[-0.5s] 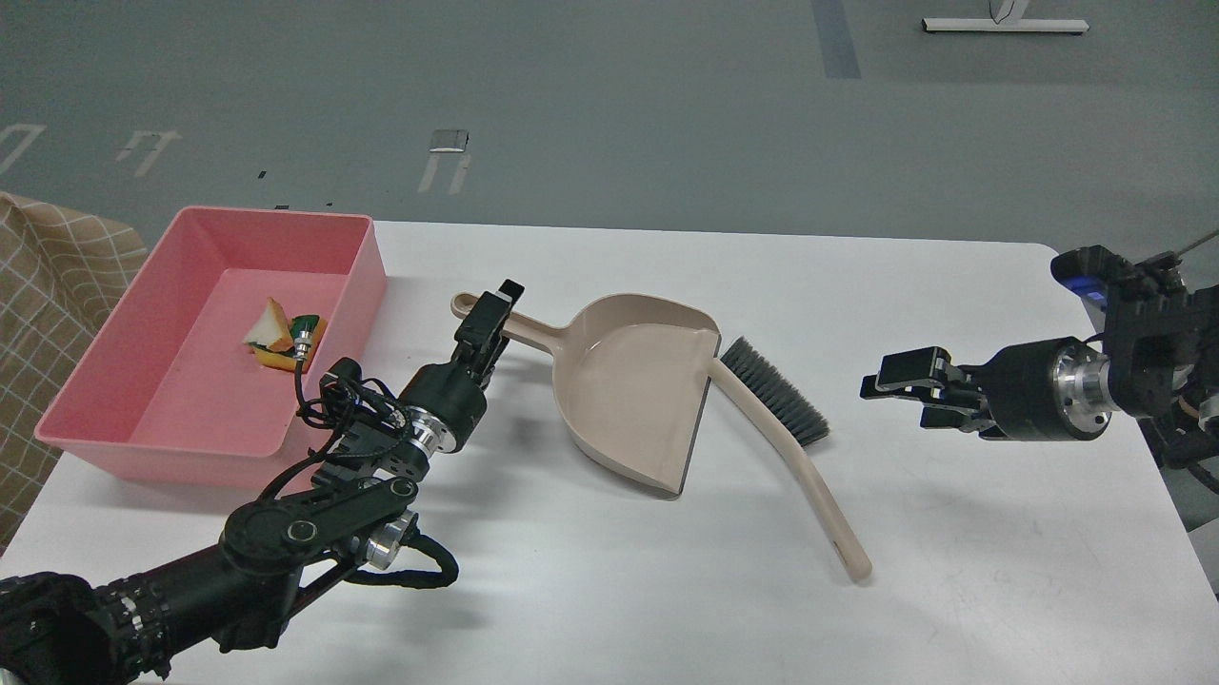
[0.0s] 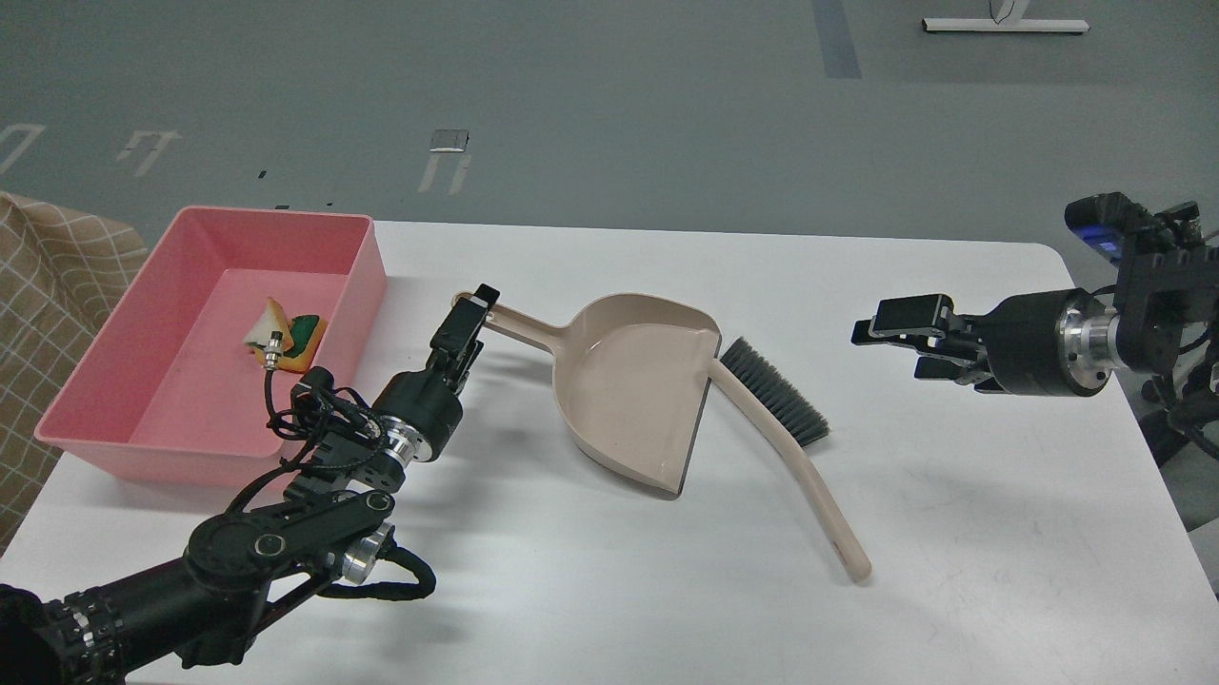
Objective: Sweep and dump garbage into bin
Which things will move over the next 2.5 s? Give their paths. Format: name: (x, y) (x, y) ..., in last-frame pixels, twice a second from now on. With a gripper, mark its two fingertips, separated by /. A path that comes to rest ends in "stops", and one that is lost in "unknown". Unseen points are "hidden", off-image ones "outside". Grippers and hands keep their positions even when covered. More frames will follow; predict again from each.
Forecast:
robot's left gripper: (492, 290)/(480, 337) (452, 280)/(441, 328) (440, 249)/(432, 299) (452, 187)/(452, 244) (437, 24)/(454, 105) outside
robot's right gripper: (856, 331)/(915, 368) (822, 251)/(877, 297) (784, 97)/(813, 173) outside/(810, 52) outside/(793, 12) outside

